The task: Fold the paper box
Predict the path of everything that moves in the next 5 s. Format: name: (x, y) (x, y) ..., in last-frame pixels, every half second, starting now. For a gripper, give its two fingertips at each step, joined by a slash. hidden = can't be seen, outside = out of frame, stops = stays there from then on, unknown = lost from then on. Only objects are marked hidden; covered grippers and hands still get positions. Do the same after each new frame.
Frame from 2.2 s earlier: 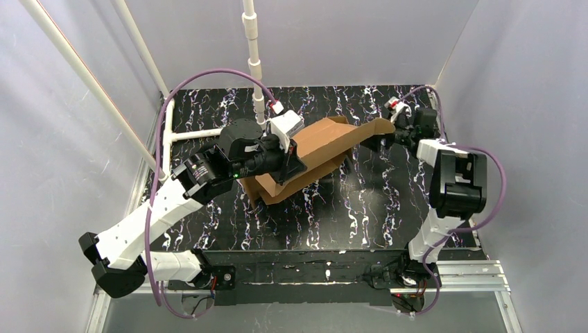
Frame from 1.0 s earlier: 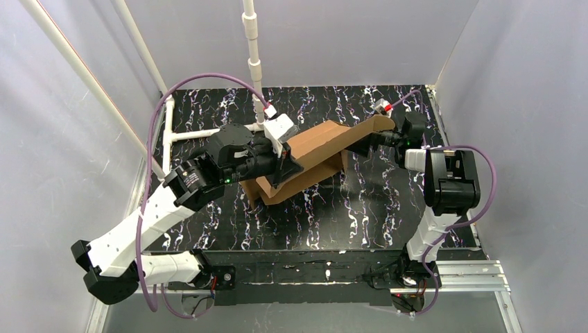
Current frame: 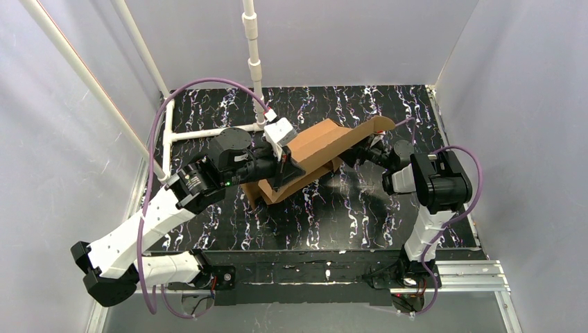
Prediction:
brown cardboard box: (311, 159) (311, 158) (312, 158) (312, 158) (312, 157) (313, 157) (313, 157) (313, 155) (312, 153) (312, 155) (317, 170)
robot's left gripper: (306, 170)/(306, 170) (308, 169)/(309, 170) (309, 175)/(310, 175) (306, 176)/(306, 177) (306, 173)/(306, 173) (307, 174)/(307, 175) (309, 173)/(309, 173) (308, 170)/(308, 171) (306, 163)/(306, 163) (305, 155)/(305, 155) (300, 158)/(301, 158)
robot's right gripper: (335, 149)/(342, 139) (335, 148)/(339, 142) (334, 145)/(340, 138) (332, 145)/(342, 133) (329, 143)/(338, 130) (327, 144)/(335, 131) (327, 144)/(335, 131) (330, 142)/(338, 131) (333, 134)/(337, 127) (338, 129)/(339, 127) (347, 146)/(348, 145)

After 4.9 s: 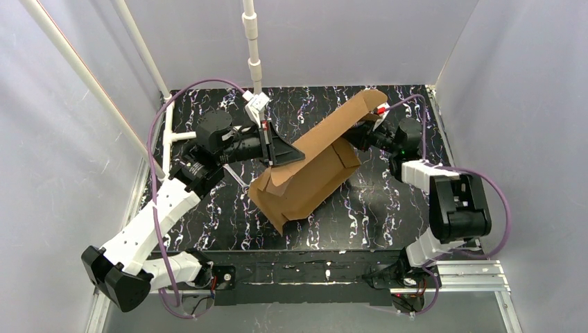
brown cardboard box: (314, 166) (325, 182) (329, 187) (329, 188) (330, 186) (329, 184) stops
robot's right gripper: (341, 132)/(342, 131) (352, 160)/(353, 159) (356, 173)/(360, 169) (362, 176)/(362, 176) (366, 173)/(366, 172) (366, 177)/(368, 175) (367, 177)/(367, 177) (363, 178)/(368, 174) (367, 176)/(370, 173) (368, 172)/(368, 172) (361, 174)/(367, 168)

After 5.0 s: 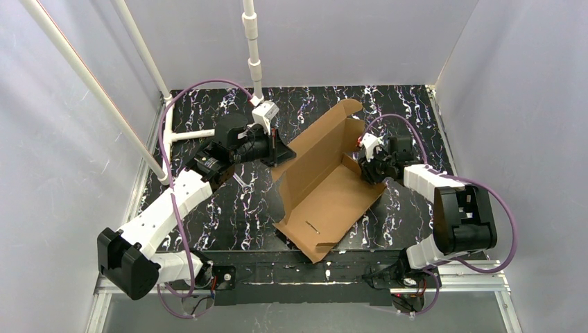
brown cardboard box: (326, 182) (325, 177) (324, 170) (324, 163) (323, 162) (323, 163) (323, 163) (323, 163) (325, 164) stops
robot's left gripper: (295, 153)/(296, 154) (296, 151)/(296, 151) (270, 130)/(287, 132) (244, 184)/(263, 180) (256, 195)/(269, 184) (251, 203)/(266, 192) (258, 186)/(270, 181) (271, 168)/(274, 168) (280, 171)/(282, 170) (291, 171)/(293, 170) (301, 179)/(303, 177)
robot's right gripper: (362, 177)/(368, 171) (361, 166)/(361, 166) (371, 161)/(371, 161) (372, 161)/(372, 161) (367, 165)/(369, 164) (372, 171)/(383, 164) (357, 187)/(364, 168) (339, 211)/(335, 190) (334, 217)/(331, 206) (330, 214)/(330, 214) (329, 215)/(329, 215)

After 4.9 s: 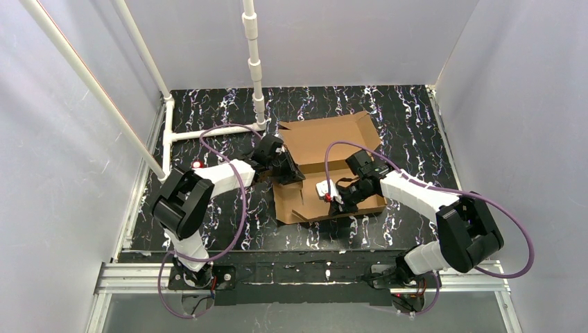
robot's left gripper: (301, 179)/(304, 178) (301, 179)/(306, 174) (304, 172)/(311, 167) (305, 165)/(309, 162) (280, 162)/(288, 160) (287, 213)/(288, 213) (299, 210)/(299, 210) (314, 213)/(314, 213) (303, 197)/(304, 197) (277, 167)/(277, 167) (288, 172)/(288, 172)

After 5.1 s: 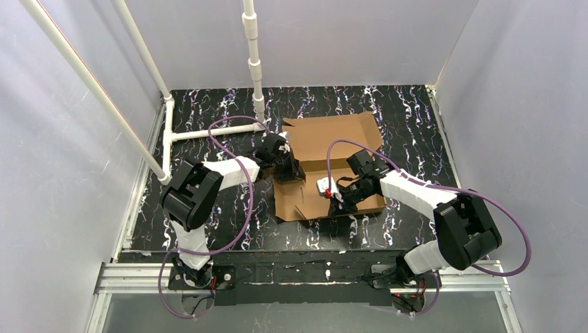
robot's left gripper: (301, 177)/(302, 177) (291, 171)/(293, 171) (267, 208)/(279, 204) (280, 199)/(280, 199) (294, 189)/(294, 189) (305, 189)/(305, 189) (300, 191)/(303, 190) (291, 193)/(299, 190) (290, 187)/(298, 181) (294, 181)/(296, 177) (294, 182)/(294, 181)

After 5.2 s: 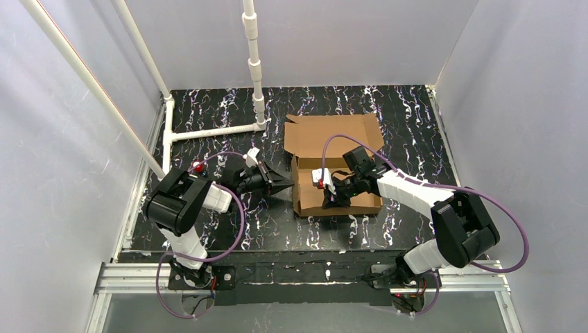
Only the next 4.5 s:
brown cardboard box: (334, 165) (334, 165) (334, 165) (334, 165) (334, 165) (334, 165) (333, 164) (329, 164) (325, 166) (321, 166)
robot's left gripper: (293, 183)/(294, 182) (292, 190)/(295, 185) (292, 195)/(299, 186) (294, 194)/(305, 187) (295, 193)/(302, 190) (293, 193)/(303, 190) (293, 192)/(303, 189) (295, 196)/(298, 195) (287, 194)/(288, 194) (285, 194)/(286, 194)
robot's right gripper: (323, 207)/(323, 207) (323, 206)/(323, 206) (322, 206)/(322, 206) (322, 205)/(322, 205) (321, 205)/(321, 205) (321, 206)/(321, 206) (320, 209)/(320, 209) (325, 216)/(324, 213) (343, 218)/(339, 202) (358, 200)/(360, 182)

